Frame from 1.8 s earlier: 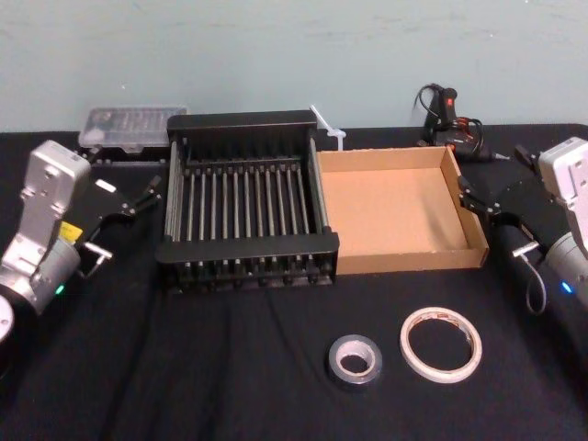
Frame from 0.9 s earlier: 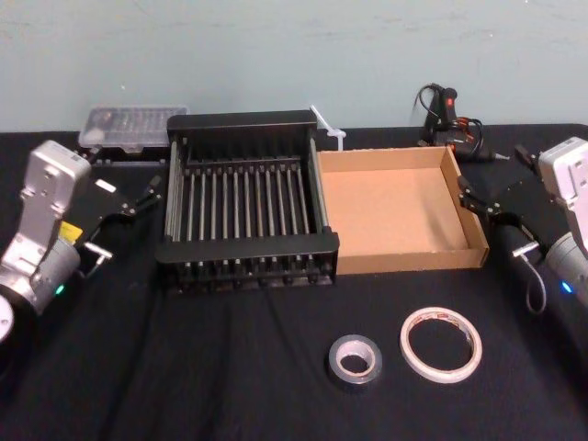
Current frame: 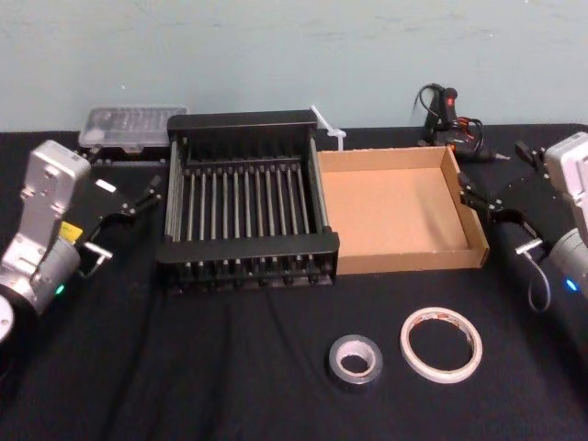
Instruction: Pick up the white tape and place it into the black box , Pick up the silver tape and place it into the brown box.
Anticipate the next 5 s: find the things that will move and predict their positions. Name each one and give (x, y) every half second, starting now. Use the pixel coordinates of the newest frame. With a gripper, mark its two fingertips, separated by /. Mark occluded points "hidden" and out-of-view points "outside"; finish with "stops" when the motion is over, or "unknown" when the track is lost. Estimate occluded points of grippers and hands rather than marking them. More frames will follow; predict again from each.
robot's right gripper: (470, 175)/(524, 149) (487, 190)/(542, 164) (472, 256)/(521, 227) (451, 307)/(497, 275) (444, 321)/(487, 291) (442, 329)/(485, 300) (442, 333)/(485, 305) (443, 334)/(486, 307) (443, 334)/(487, 307) (443, 334)/(486, 307) (451, 328)/(477, 311)

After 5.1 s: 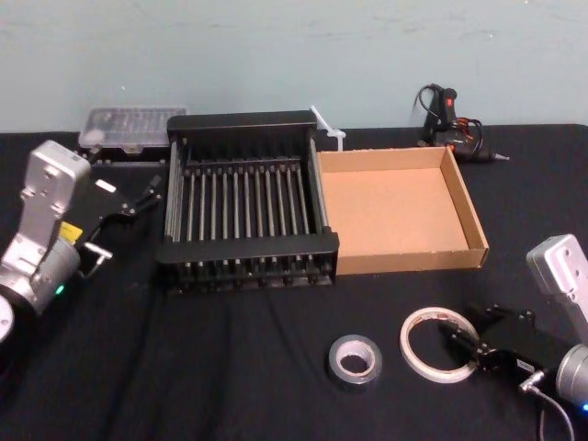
white tape roll: (440, 345) (439, 346) (440, 339) (441, 302) (435, 261) (404, 220) (363, 199) (320, 185) (296, 176) (296, 183) (301, 206)
robot's right gripper: (454, 326)/(475, 313) (465, 322)/(470, 320) (465, 322)/(470, 319) (470, 296)/(475, 293) (462, 242)/(467, 239) (428, 200)/(433, 198) (385, 178)/(390, 175) (343, 161)/(348, 158) (319, 153)/(323, 150) (318, 152)/(323, 149) (309, 156)/(328, 143)

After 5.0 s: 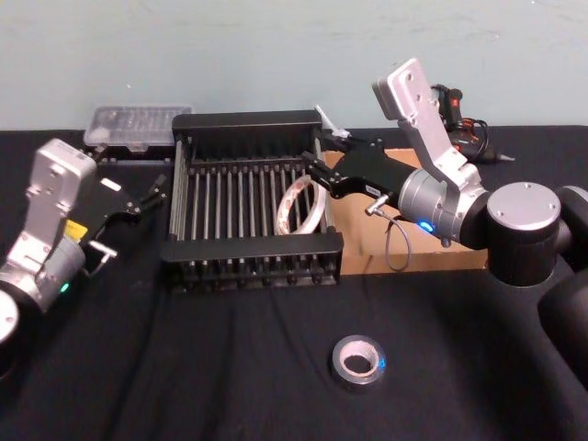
robot's right gripper: (309, 156)/(328, 143) (299, 164)/(338, 137) (305, 161)/(348, 132) (338, 174)/(382, 142) (367, 257)/(407, 219) (366, 324)/(402, 283) (361, 346)/(396, 304) (358, 357)/(392, 316) stops

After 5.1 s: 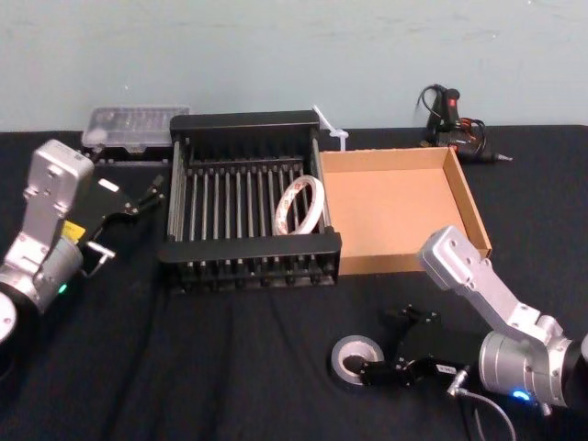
silver tape roll: (356, 364) (358, 364) (358, 364) (365, 362) (381, 332) (398, 295) (416, 257) (429, 214) (423, 203) (423, 208) (426, 226)
robot's right gripper: (357, 360)/(391, 320) (357, 360)/(391, 320) (362, 353)/(384, 326) (372, 343)/(379, 335) (373, 343)/(379, 336) (388, 315)/(394, 308) (426, 241)/(433, 237) (441, 198)/(449, 195) (439, 191)/(447, 188) (438, 192)/(446, 189) (428, 195)/(453, 185)

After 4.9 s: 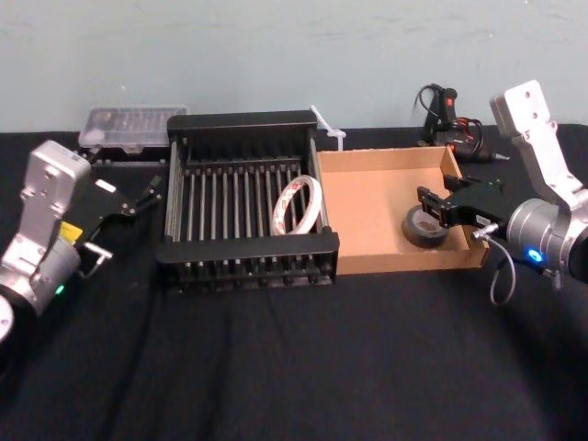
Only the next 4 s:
robot's right gripper: (430, 194)/(451, 186) (419, 199)/(462, 182) (420, 196)/(468, 177) (466, 161)/(525, 138) (484, 186)/(543, 163) stops

